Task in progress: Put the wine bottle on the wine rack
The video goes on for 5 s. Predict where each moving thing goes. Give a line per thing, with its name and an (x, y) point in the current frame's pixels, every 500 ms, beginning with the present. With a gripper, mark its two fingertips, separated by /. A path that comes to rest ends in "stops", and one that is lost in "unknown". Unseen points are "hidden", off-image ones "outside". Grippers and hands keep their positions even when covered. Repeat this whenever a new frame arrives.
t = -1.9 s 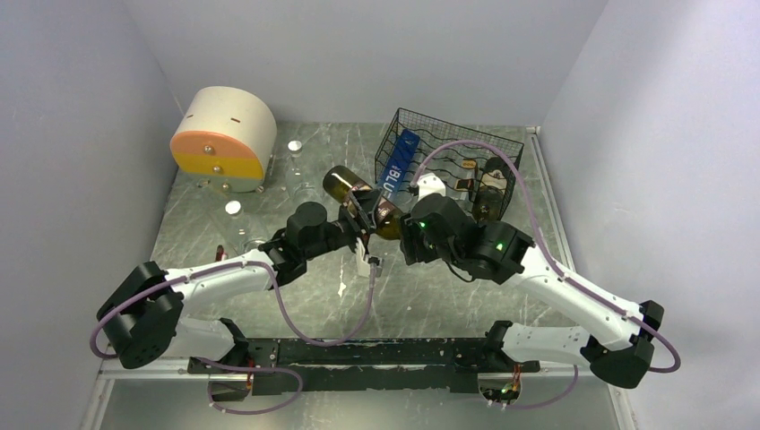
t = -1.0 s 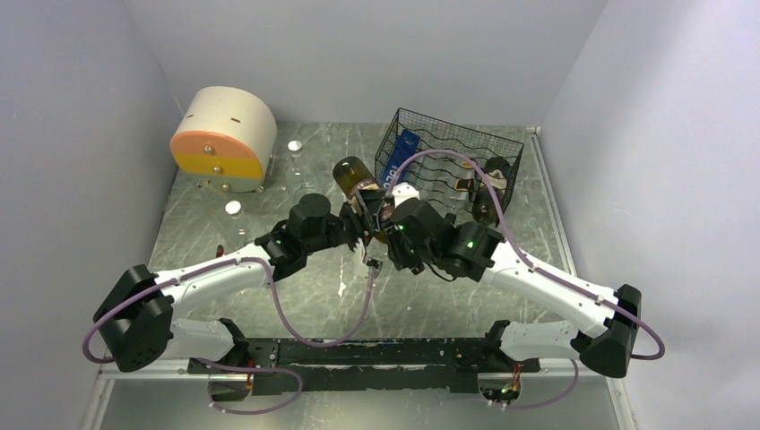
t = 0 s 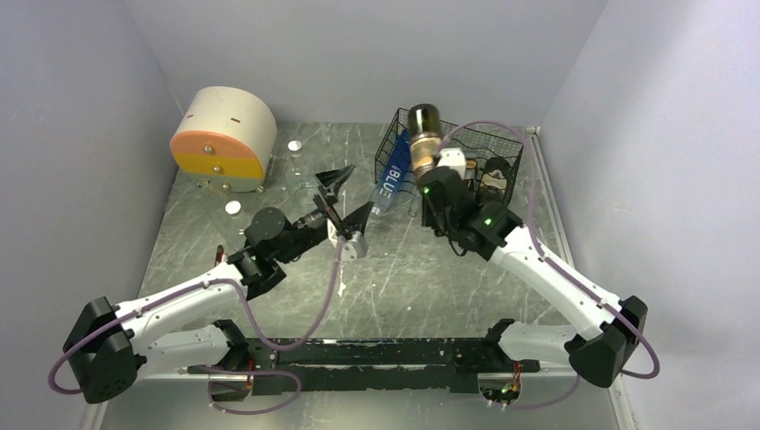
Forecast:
dark wine bottle: (426, 151) (450, 158) (474, 165) (498, 172) stops
robot's left gripper: (356, 167)/(373, 201) (328, 191)/(359, 206) (336, 197)/(369, 207) (339, 198)/(370, 215) (342, 197)/(372, 217) (331, 185)/(363, 203) (296, 149)/(337, 164) (245, 148)/(289, 159) (250, 171)/(291, 178) (243, 189)/(280, 192) (250, 192)/(286, 193)
robot's right gripper: (427, 208)/(438, 208) (474, 195)/(484, 199) (478, 204)/(488, 208) (477, 208)/(487, 212) (474, 202)/(494, 210) (481, 175)/(507, 187) (394, 172)/(419, 171) (318, 161)/(341, 154) (281, 156)/(306, 143) (277, 157)/(291, 147) (275, 165)/(292, 153)

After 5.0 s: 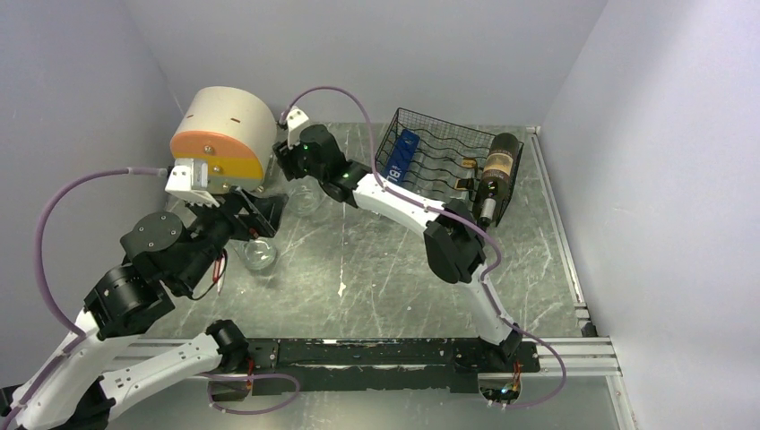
clear bottle with white cap: (304, 181) (310, 196) (330, 215) (351, 236) (360, 248) (359, 249) (360, 249) (361, 249) (362, 247) (373, 232) (406, 178)
robot's left gripper: (250, 192)/(286, 193) (251, 190)/(288, 189) (269, 189)/(305, 186) (300, 203)/(336, 204) (317, 224)/(346, 224) (328, 227)/(353, 226) (331, 229)/(352, 228) (331, 233)/(349, 232) (327, 224)/(347, 223) (319, 218)/(339, 219) (301, 208)/(322, 210)
robot's right gripper: (277, 163)/(291, 154) (295, 173)/(304, 166) (336, 225)/(346, 218) (370, 265)/(380, 259) (376, 288)/(386, 283) (376, 293)/(390, 286) (365, 284)/(381, 276) (369, 284)/(381, 278) (372, 281)/(382, 277) (378, 275)/(388, 270) (384, 227)/(395, 224)

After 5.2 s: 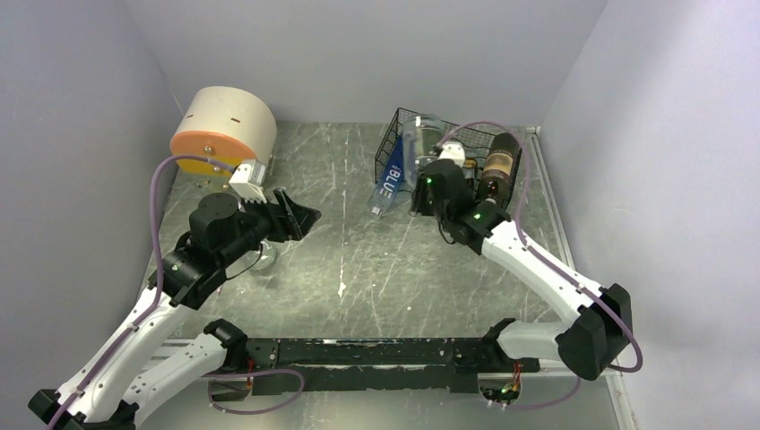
clear bottle with white cap: (422, 152) (455, 133) (470, 145) (467, 154) stops
clear bottle with white cap: (251, 239) (251, 239) (251, 239) (251, 239) (251, 239) (251, 239) (251, 239) (251, 239) (251, 239) (257, 241) (288, 250)
robot's left gripper: (297, 210)/(318, 211) (294, 212)/(316, 214) (293, 214)/(314, 215) (294, 213)/(316, 214) (294, 214)/(316, 215) (288, 208)/(311, 209) (258, 171)/(286, 174) (208, 175)/(237, 176) (195, 188)/(224, 187) (173, 200)/(204, 197) (196, 200)/(230, 197)
robot's right gripper: (413, 195)/(425, 195) (438, 171)/(449, 174) (452, 179)/(462, 183) (450, 180)/(460, 184) (445, 172)/(466, 181) (451, 140)/(477, 152) (358, 186)/(381, 179) (261, 240)/(284, 220) (226, 223)/(250, 207) (232, 214)/(242, 207) (278, 226)/(287, 219)

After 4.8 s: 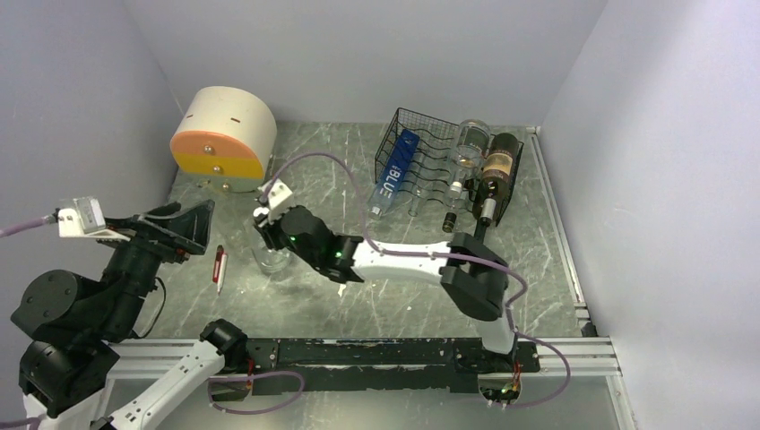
clear bottle with white cap: (271, 247) (307, 254) (319, 256) (329, 259) (332, 262) (327, 266) (318, 271) (313, 272) (312, 269) stops
robot's left gripper: (180, 200)/(212, 197) (251, 204)/(284, 200) (301, 239)/(328, 237) (308, 239)/(335, 237) (311, 236)/(337, 235) (313, 234)/(338, 233) (312, 240)/(338, 239) (305, 239)/(333, 238) (283, 239)/(312, 230) (281, 248)/(303, 238) (277, 247)/(300, 238)
robot's right gripper: (257, 223)/(267, 215) (309, 236)/(318, 229) (342, 253)/(351, 247) (368, 288)/(375, 281) (370, 297)/(378, 290) (366, 301)/(374, 294) (351, 298)/(366, 285) (345, 297)/(358, 284) (340, 298)/(354, 282) (334, 299)/(350, 278) (338, 291)/(345, 282)

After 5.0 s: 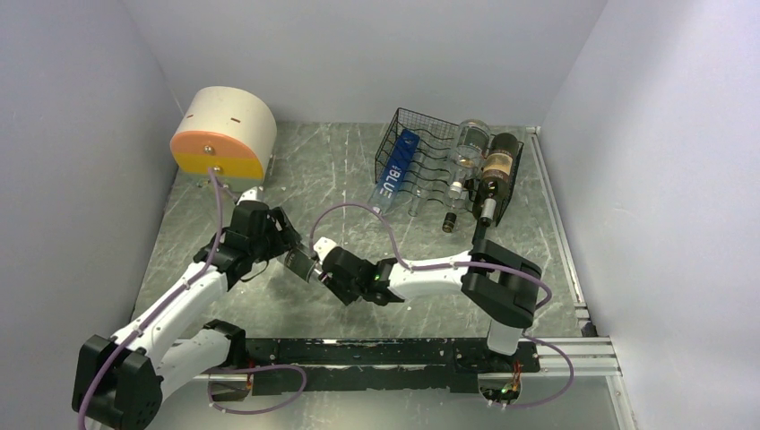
clear bottle with white cap: (308, 267) (321, 258) (338, 196) (395, 136) (422, 132) (429, 140) stops
robot's left gripper: (277, 247)/(300, 237) (268, 229)/(294, 218) (255, 222)/(282, 213) (253, 224)/(280, 216) (255, 224)/(282, 217) (257, 225)/(284, 218) (259, 225)/(285, 218) (259, 225)/(286, 218) (235, 212)/(269, 202) (205, 200)/(245, 187) (192, 199)/(225, 184)
robot's right gripper: (338, 291)/(345, 282) (355, 286)/(362, 278) (359, 237)/(370, 231) (399, 163)/(410, 166) (411, 170)/(422, 174) (417, 173)/(427, 177) (418, 162)/(432, 168) (416, 155)/(439, 165) (423, 140)/(447, 148) (408, 152)/(429, 157) (405, 161)/(426, 164)

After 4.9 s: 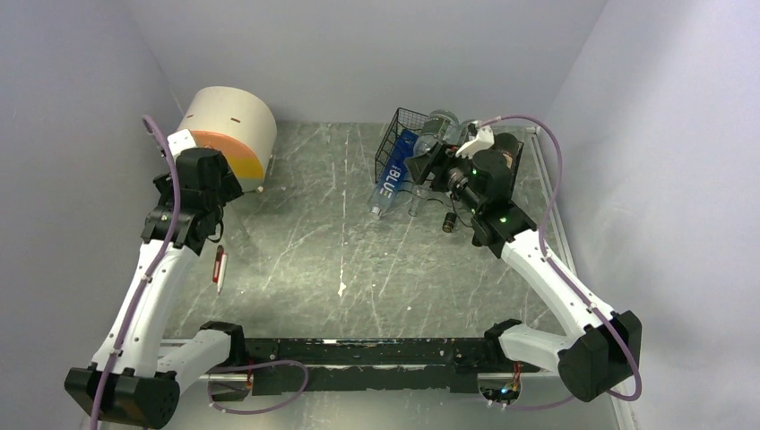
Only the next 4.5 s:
slim unlabelled clear bottle: (220, 200) (222, 199) (240, 194) (281, 192) (297, 197) (303, 197) (323, 192) (324, 213) (317, 229) (316, 235)
robot's left gripper: (190, 199)/(225, 184) (203, 194)/(215, 188) (218, 171)/(231, 169) (270, 171)/(279, 174) (284, 176)/(291, 182) (270, 172)/(292, 192) (263, 165)/(288, 188) (288, 182)/(310, 207) (318, 208)/(338, 232) (320, 226)/(332, 241)
robot's right gripper: (406, 160)/(427, 163) (403, 163)/(422, 165) (367, 194)/(384, 182) (307, 237)/(327, 209) (308, 226)/(326, 205) (327, 218)/(339, 198) (343, 200)/(353, 178) (351, 212)/(355, 191) (351, 224)/(352, 203) (354, 225)/(356, 204)

